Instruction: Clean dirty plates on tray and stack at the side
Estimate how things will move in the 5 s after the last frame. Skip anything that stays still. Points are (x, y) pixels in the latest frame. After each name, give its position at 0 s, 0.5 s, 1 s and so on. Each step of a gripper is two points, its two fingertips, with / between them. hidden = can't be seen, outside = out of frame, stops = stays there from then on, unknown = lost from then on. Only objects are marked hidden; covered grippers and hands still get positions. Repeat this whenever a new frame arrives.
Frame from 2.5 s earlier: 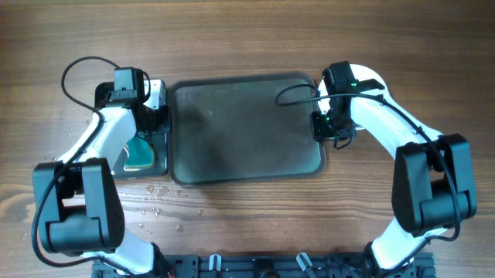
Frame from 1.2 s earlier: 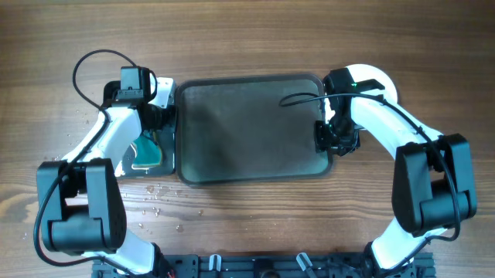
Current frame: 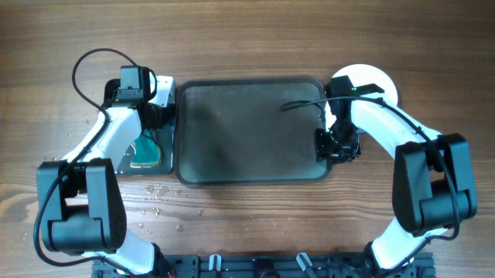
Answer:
robot's left gripper: (173, 118)/(173, 118) (162, 107)/(178, 107) (134, 81)/(170, 79) stops
robot's right gripper: (317, 160)/(332, 161) (298, 103)/(333, 104) (294, 85)/(329, 85) (293, 80)/(328, 80) (291, 55)/(333, 46) (374, 66)/(441, 44) (386, 139)/(444, 131) (357, 139)/(402, 131) (346, 146)/(389, 138) stops

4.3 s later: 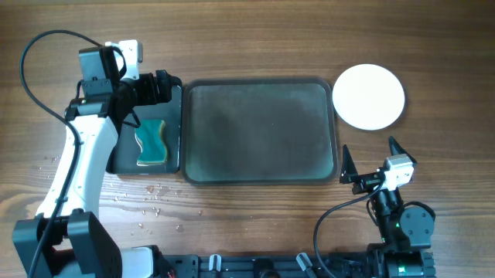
robot's left gripper: (134, 81)/(170, 79) (134, 81)/(170, 79) (131, 78)/(169, 77) (71, 72)/(133, 80) (58, 150)/(130, 160) (101, 179)/(157, 187) (97, 135)/(155, 145) (115, 135)/(162, 140) (122, 149)/(162, 146) stops

